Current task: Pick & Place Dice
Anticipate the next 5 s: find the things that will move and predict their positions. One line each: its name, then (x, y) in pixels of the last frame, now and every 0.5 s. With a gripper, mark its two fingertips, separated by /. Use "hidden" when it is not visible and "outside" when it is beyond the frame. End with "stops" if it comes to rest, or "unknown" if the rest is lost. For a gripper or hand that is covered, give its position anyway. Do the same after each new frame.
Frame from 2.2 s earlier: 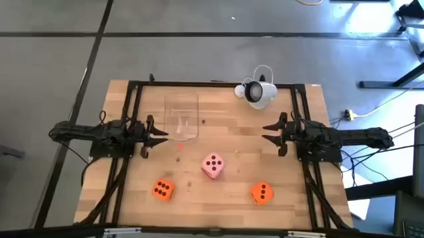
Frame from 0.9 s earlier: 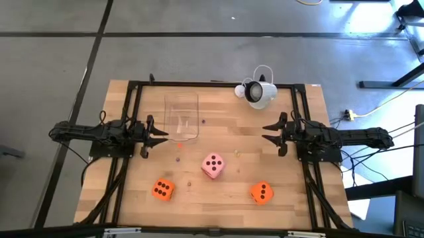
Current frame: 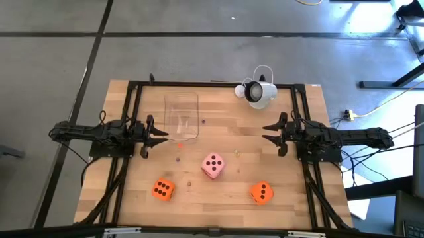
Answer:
robot's left gripper: (170, 136)/(169, 140) (170, 136)/(169, 140) (170, 136)/(169, 140) (170, 135)/(169, 140) (170, 135)/(169, 140) (169, 133)/(168, 137) (169, 129)/(168, 137) (170, 128)/(168, 137) (180, 136)/(178, 146) (189, 147)/(186, 156) (194, 157)/(190, 167)
robot's right gripper: (262, 135)/(263, 128) (262, 135)/(263, 128) (262, 135)/(263, 128) (263, 131)/(263, 125) (264, 125)/(265, 121) (265, 122)/(266, 118) (270, 125)/(268, 119) (266, 126)/(265, 119) (243, 133)/(243, 126) (240, 145)/(239, 139) (245, 162)/(242, 155)

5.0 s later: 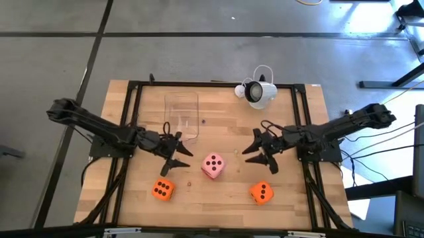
robot's left gripper: (194, 157)/(190, 167) (198, 164)/(196, 174) (198, 162)/(197, 171) (199, 160)/(197, 172) (202, 163)/(201, 175) (203, 162)/(202, 173) (205, 160)/(204, 172) (209, 159)/(209, 170) (210, 158)/(209, 170) (211, 161)/(210, 172) (209, 161)/(207, 173)
robot's right gripper: (245, 162)/(242, 155) (242, 172)/(240, 163) (237, 167)/(237, 159) (230, 168)/(231, 159) (225, 173)/(226, 162) (225, 171)/(226, 160) (223, 170)/(224, 159) (221, 171)/(222, 160) (220, 171)/(221, 160) (216, 171)/(217, 159) (216, 171)/(217, 160)

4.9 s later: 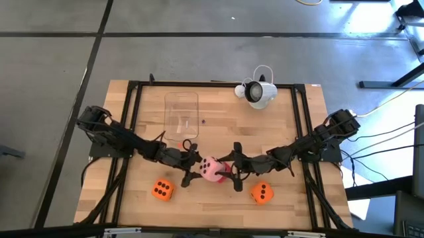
large pink die: (212, 169) (206, 158) (199, 148) (193, 138) (189, 123) (184, 107) (180, 102) (181, 103) (181, 104) stops
robot's left gripper: (211, 163)/(209, 174) (207, 159)/(205, 170) (198, 149)/(197, 161) (189, 130)/(189, 143) (185, 112)/(187, 123) (180, 99)/(183, 109) (175, 98)/(177, 106) (175, 97)/(177, 104) (177, 100)/(178, 107) stops
robot's right gripper: (216, 171)/(217, 160) (213, 169)/(214, 158) (206, 162)/(208, 150) (198, 141)/(201, 130) (195, 123)/(198, 113) (186, 110)/(189, 100) (180, 107)/(183, 99) (181, 107)/(185, 99) (181, 109)/(185, 101) stops

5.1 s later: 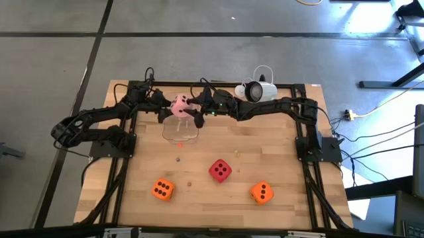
large pink die: (182, 106) (182, 107) (181, 112) (181, 123) (185, 127) stops
robot's left gripper: (176, 102)/(178, 109) (175, 104)/(177, 111) (175, 105)/(177, 111) (176, 107)/(178, 112) (182, 105)/(182, 111) (189, 108)/(185, 116) (182, 108)/(178, 118) (176, 106)/(174, 117) stops
robot's right gripper: (183, 111)/(186, 102) (184, 113)/(187, 104) (185, 108)/(189, 99) (185, 108)/(188, 99) (190, 105)/(193, 95) (197, 119)/(199, 108) (206, 122)/(206, 111) (218, 119)/(219, 109) (216, 117)/(217, 107) (208, 116)/(209, 108) (203, 119)/(203, 110)

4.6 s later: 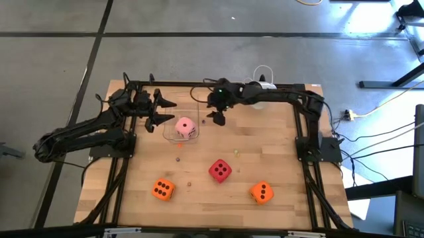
large pink die: (185, 128) (185, 128) (185, 128) (185, 128) (185, 128) (185, 128) (184, 128) (178, 128) (172, 128) stops
clear plastic container: (181, 117) (181, 117) (181, 117) (181, 117) (181, 117) (181, 117) (180, 117) (175, 117) (170, 117) stops
robot's left gripper: (176, 103)/(174, 114) (176, 104)/(174, 114) (176, 104)/(174, 114) (176, 104)/(174, 114) (176, 104)/(174, 114) (176, 104)/(174, 114) (176, 104)/(174, 114) (176, 104)/(174, 114) (176, 105)/(174, 115) (176, 100)/(175, 110) (184, 97)/(184, 106)
robot's right gripper: (207, 116)/(207, 108) (203, 118)/(203, 110) (201, 125)/(202, 118) (202, 127)/(203, 119) (203, 129)/(205, 121) (203, 129)/(204, 121) (200, 128)/(202, 120) (191, 128)/(193, 120) (186, 127)/(189, 118) (187, 128)/(189, 120) (190, 121)/(190, 110)

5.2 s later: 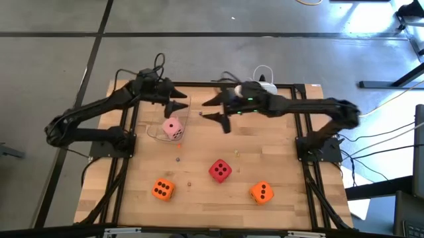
robot's left gripper: (186, 95)/(188, 103) (197, 91)/(199, 100) (205, 106)/(204, 115) (203, 107)/(202, 116) (203, 101)/(204, 110) (205, 103)/(206, 112) (202, 105)/(203, 114) (201, 107)/(202, 115) (200, 109)/(201, 117) stops
robot's right gripper: (203, 116)/(203, 105) (246, 105)/(248, 93) (276, 108)/(276, 96) (283, 113)/(283, 101) (282, 114)/(282, 102) stops

